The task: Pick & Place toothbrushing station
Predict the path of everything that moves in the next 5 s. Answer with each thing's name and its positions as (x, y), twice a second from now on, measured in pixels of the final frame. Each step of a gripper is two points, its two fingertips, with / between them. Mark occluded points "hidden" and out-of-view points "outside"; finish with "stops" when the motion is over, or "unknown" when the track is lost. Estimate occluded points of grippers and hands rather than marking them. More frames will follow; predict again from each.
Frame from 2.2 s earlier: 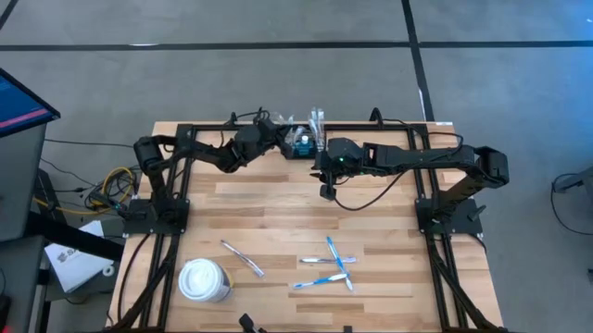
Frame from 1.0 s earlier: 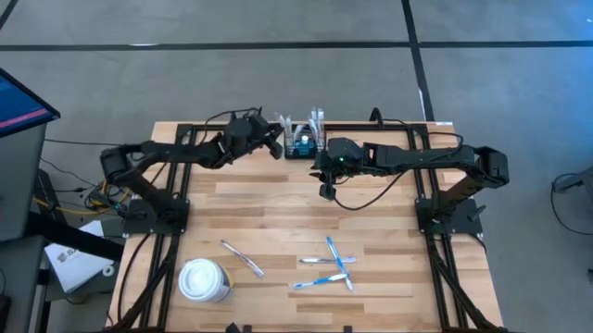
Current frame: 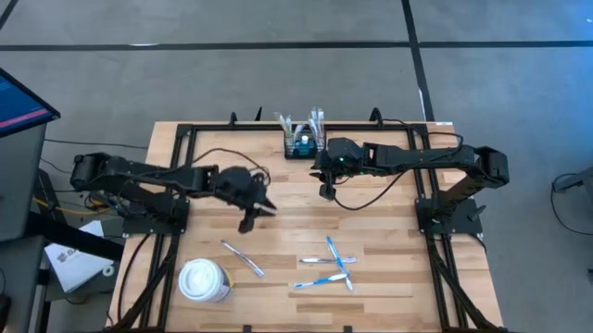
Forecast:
wrapped purple toothbrush: (243, 258) (243, 258) (243, 258) (243, 258) (243, 258) (243, 258) (243, 258) (243, 258) (243, 258) (243, 257) (251, 248)
robot's left gripper: (276, 209)/(275, 215) (269, 242)/(266, 248) (266, 246)/(263, 251) (256, 237)/(253, 242) (244, 234)/(241, 238) (230, 235)/(227, 239) (231, 238)/(228, 243) (229, 244)/(225, 248) (227, 245)/(224, 249) (228, 243)/(227, 244) (233, 236)/(233, 237)

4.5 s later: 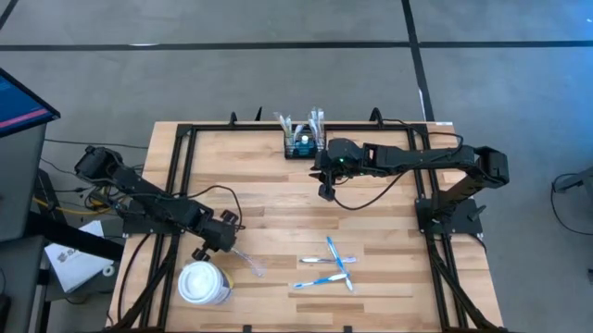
wrapped purple toothbrush: (243, 257) (250, 249) (266, 226) (279, 209) (289, 195) (289, 182) (287, 182) stops
robot's left gripper: (228, 242)/(226, 244) (232, 237)/(232, 238) (247, 219)/(247, 219) (265, 203)/(265, 204) (277, 198)/(277, 199) (282, 189)/(282, 190) stops
robot's right gripper: (310, 175)/(311, 171) (310, 175)/(311, 171) (309, 175)/(310, 170) (309, 175)/(310, 170) (309, 175)/(310, 170) (299, 178)/(299, 173) (294, 177)/(294, 171) (294, 174)/(294, 167) (290, 178)/(289, 162) (287, 177)/(286, 167) (287, 178)/(287, 169)

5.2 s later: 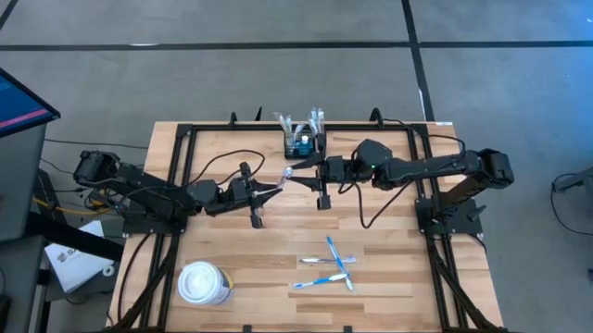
wrapped purple toothbrush: (284, 180) (284, 180) (281, 183) (279, 183) (279, 186) (281, 180) (291, 163) (307, 139) (316, 126) stops
robot's right gripper: (287, 177)/(287, 170) (287, 177)/(287, 170) (287, 177)/(287, 170) (269, 183)/(268, 176) (275, 182)/(274, 179) (275, 180)/(275, 179) (286, 158)/(286, 158) (299, 128)/(299, 127) (315, 117)/(315, 117) (325, 112)/(325, 112) (321, 112)/(321, 111)

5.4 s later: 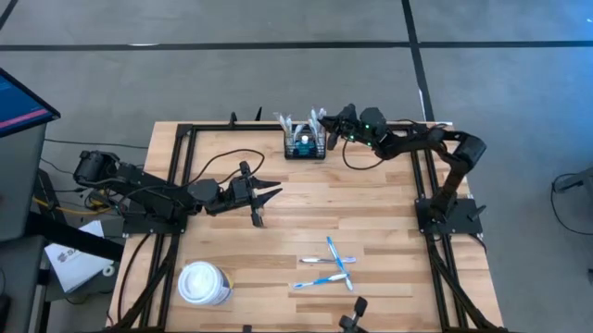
robot's right gripper: (318, 118)/(319, 118) (318, 122)/(318, 122) (316, 126)/(316, 125) (315, 128)/(317, 127) (315, 129)/(317, 126) (317, 126)/(321, 122) (321, 129)/(325, 124) (325, 149)/(327, 143) (332, 187)/(333, 181) (335, 218)/(335, 211) (339, 244)/(338, 237)

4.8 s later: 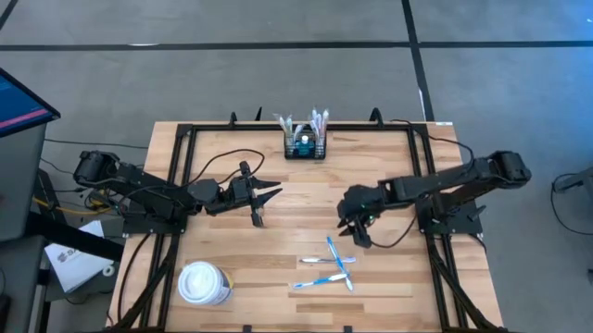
wrapped blue toothbrush: (321, 280) (321, 280) (321, 280) (321, 280) (321, 280) (321, 278) (318, 277) (312, 275) (300, 266) (284, 249) (281, 230)
robot's right gripper: (340, 235)/(338, 228) (338, 265)/(335, 258) (336, 280)/(334, 272) (338, 281)/(337, 273) (340, 280)/(339, 273) (341, 277)/(340, 276) (340, 275)/(340, 274) (336, 270)/(336, 269) (323, 261)/(323, 260) (303, 243)/(303, 243) (306, 220)/(306, 220)

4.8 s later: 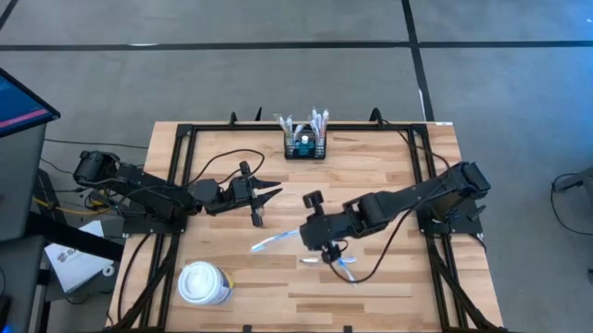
wrapped blue toothbrush: (278, 238) (285, 219) (291, 201) (289, 194) (284, 194) (282, 193) (281, 193) (281, 193) (281, 192) (282, 190) (285, 186)
robot's left gripper: (281, 183)/(283, 188) (282, 184)/(283, 189) (281, 190)/(281, 195) (276, 194)/(276, 199) (275, 193)/(275, 198) (272, 186)/(273, 198) (272, 184)/(273, 197) (285, 183)/(286, 195) (283, 183)/(283, 193) (283, 189)/(283, 189) (287, 182)/(287, 183)
robot's right gripper: (302, 230)/(301, 229) (318, 209)/(317, 208) (318, 194)/(318, 193) (311, 192)/(311, 191) (304, 193)/(304, 192) (299, 192)/(299, 191) (298, 194)/(298, 193) (298, 194)/(298, 192) (298, 191)/(298, 190) (299, 192)/(298, 190) (302, 194)/(301, 186)

